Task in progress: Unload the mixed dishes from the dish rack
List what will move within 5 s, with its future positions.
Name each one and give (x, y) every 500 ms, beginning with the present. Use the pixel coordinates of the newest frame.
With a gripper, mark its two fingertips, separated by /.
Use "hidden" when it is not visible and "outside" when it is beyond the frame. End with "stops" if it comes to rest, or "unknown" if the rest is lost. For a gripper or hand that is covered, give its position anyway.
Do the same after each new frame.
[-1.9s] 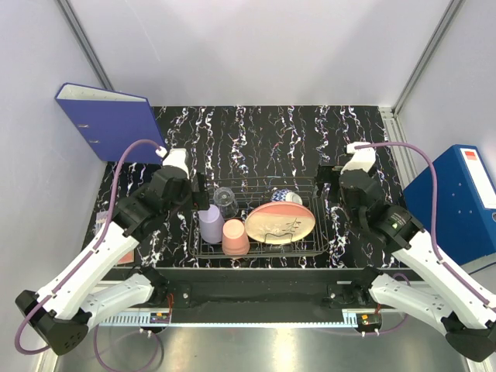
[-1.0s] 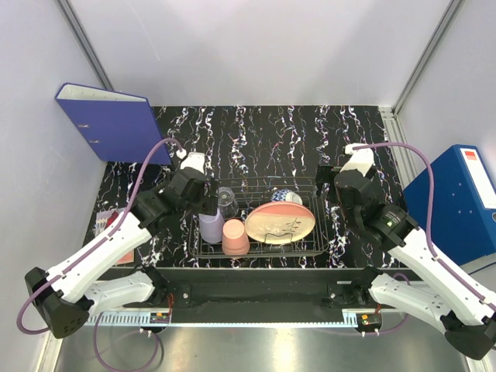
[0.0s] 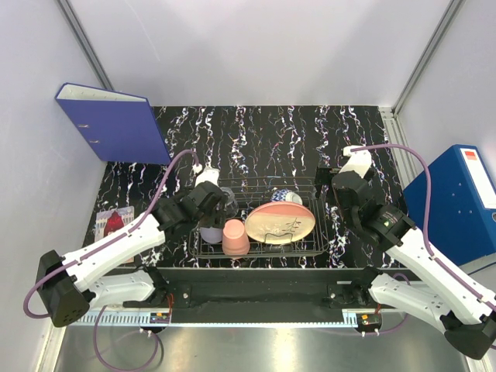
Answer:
lavender cup: (211, 224) (214, 217) (247, 185) (276, 158) (288, 150) (293, 157) hidden (382, 139) (374, 162) (373, 160) (372, 158)
robot's left gripper: (200, 214)/(221, 217) (197, 204)/(217, 207) (204, 159)/(226, 163) (258, 142)/(271, 151) (266, 138)/(277, 148) (259, 139)/(275, 149) (198, 150)/(224, 146) (197, 176)/(225, 173) (203, 184)/(231, 182) (204, 184)/(232, 182) (207, 188)/(235, 187)
robot's right gripper: (317, 180)/(347, 182) (317, 181)/(347, 183) (310, 169)/(339, 170) (301, 163)/(316, 156) (291, 169)/(305, 162) (299, 156)/(299, 156) (363, 75)/(363, 75) (377, 131)/(377, 131) (366, 158)/(366, 158) (358, 146)/(376, 161) (355, 86)/(375, 107)

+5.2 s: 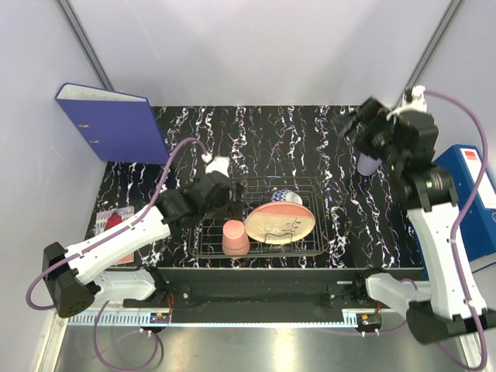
pink cup: (236, 238) (236, 238) (234, 238) (233, 223) (248, 168) (281, 144) (284, 144) (300, 143) (363, 124) (371, 171) (372, 186)
robot's left gripper: (213, 205)/(241, 208) (219, 220)/(246, 227) (224, 226)/(243, 231) (215, 206)/(235, 212) (228, 153)/(244, 161) (261, 131)/(266, 133) (264, 130)/(267, 134) (261, 136)/(269, 138) (202, 147)/(221, 145) (198, 178)/(220, 175) (198, 185)/(220, 182)
robot's right gripper: (333, 119)/(354, 134) (326, 153)/(347, 165) (323, 157)/(343, 169) (324, 154)/(344, 165) (315, 155)/(328, 156) (313, 159)/(321, 155) (297, 149)/(302, 147) (295, 148)/(295, 148) (358, 112)/(358, 112) (362, 168)/(362, 168) (362, 180)/(362, 180)

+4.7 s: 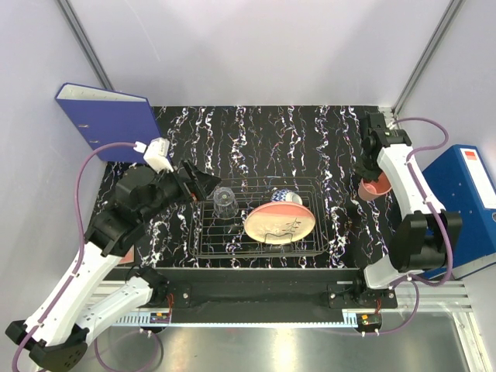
clear glass tumbler: (226, 202) (226, 202) (226, 202) (226, 202) (226, 202) (226, 202) (226, 202) (224, 201) (227, 181) (254, 161) (267, 163)
robot's left gripper: (198, 182)/(220, 179) (199, 186)/(222, 182) (200, 188)/(222, 184) (199, 187)/(222, 185) (193, 190)/(219, 188) (207, 190)/(234, 190) (212, 193)/(238, 194) (215, 194)/(233, 195) (214, 167)/(233, 168) (244, 153)/(252, 158) (256, 149)/(259, 155)
robot's right gripper: (363, 181)/(364, 181) (362, 180)/(362, 181) (359, 178)/(364, 182) (353, 149)/(366, 161) (318, 150)/(339, 160) (307, 166)/(326, 171) (307, 171)/(326, 175) (307, 175)/(326, 178) (307, 173)/(327, 176) (296, 170)/(304, 166) (290, 171)/(291, 163)

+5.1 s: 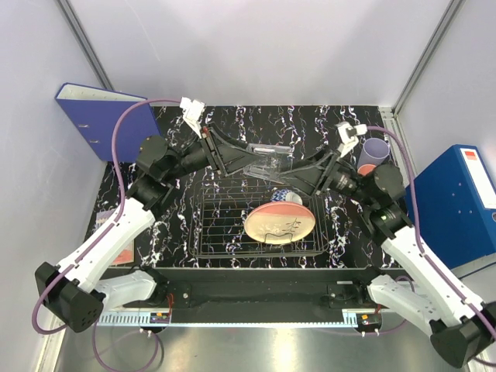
clear glass tumbler: (268, 162) (297, 154) (354, 202) (374, 225) (372, 221) stops
robot's left gripper: (258, 149)/(261, 155) (238, 149)/(251, 154) (215, 166)/(236, 165) (212, 181)/(233, 179) (212, 184)/(234, 182) (214, 186)/(236, 183) (213, 185)/(236, 184) (235, 194)/(254, 213) (251, 191)/(263, 213) (262, 199)/(271, 218) (269, 212)/(271, 217)
robot's right gripper: (278, 174)/(279, 167) (291, 159)/(291, 159) (353, 195)/(353, 195) (363, 218)/(363, 218) (364, 213)/(364, 213) (359, 207)/(365, 214) (363, 165)/(380, 185) (334, 171)/(349, 185) (330, 174)/(344, 184) (328, 178)/(341, 187) (327, 178)/(341, 187)

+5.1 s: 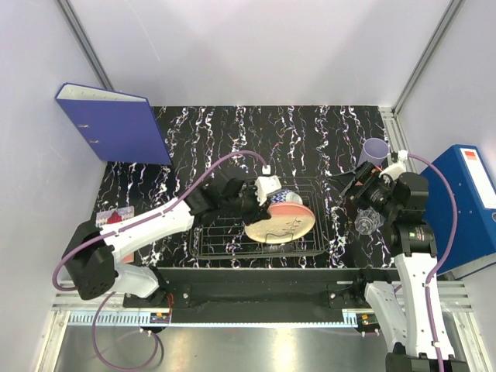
pink and cream plate: (280, 223) (274, 222) (269, 200) (258, 154) (260, 134) (267, 134) (262, 132) (267, 124) (285, 107) (280, 123) (280, 127)
robot's left gripper: (269, 213)/(271, 217) (264, 213)/(265, 216) (261, 197)/(262, 200) (236, 143)/(239, 144) (244, 141)/(245, 140) (247, 137)/(248, 136) (240, 137)/(244, 132) (198, 139)/(214, 129) (196, 173)/(214, 163) (201, 181)/(218, 170) (204, 187)/(221, 176)
robot's right gripper: (327, 178)/(340, 187) (327, 178)/(340, 188) (326, 178)/(339, 188) (324, 176)/(336, 184) (321, 166)/(329, 173) (283, 155)/(293, 160) (283, 143)/(283, 143) (284, 121)/(286, 122) (297, 111)/(298, 112) (292, 127)/(294, 128) (292, 131)/(293, 132)

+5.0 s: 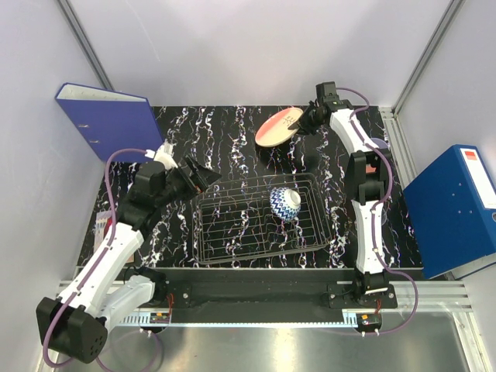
pink and cream plate: (280, 127) (281, 133) (282, 141) stops
blue and white patterned bowl: (285, 203) (285, 203) (285, 203) (285, 203) (285, 203) (286, 203) (290, 203) (297, 202) (299, 201) (288, 183) (277, 164)
robot's left gripper: (204, 187)/(221, 176) (206, 190)/(222, 179) (208, 192)/(224, 181) (206, 187)/(224, 177) (247, 192)/(266, 186) (272, 197)/(290, 189) (277, 199)/(293, 190) (286, 201)/(296, 195) (296, 202)/(298, 200) (296, 200)/(296, 200) (292, 163)/(292, 163)
robot's right gripper: (292, 131)/(293, 132) (291, 138)/(299, 144) (290, 145)/(304, 157) (289, 106)/(306, 121) (273, 131)/(291, 137) (285, 157)/(303, 162) (286, 162)/(304, 167) (286, 163)/(304, 168) (286, 166)/(304, 171) (287, 167)/(305, 172) (294, 157)/(313, 161)

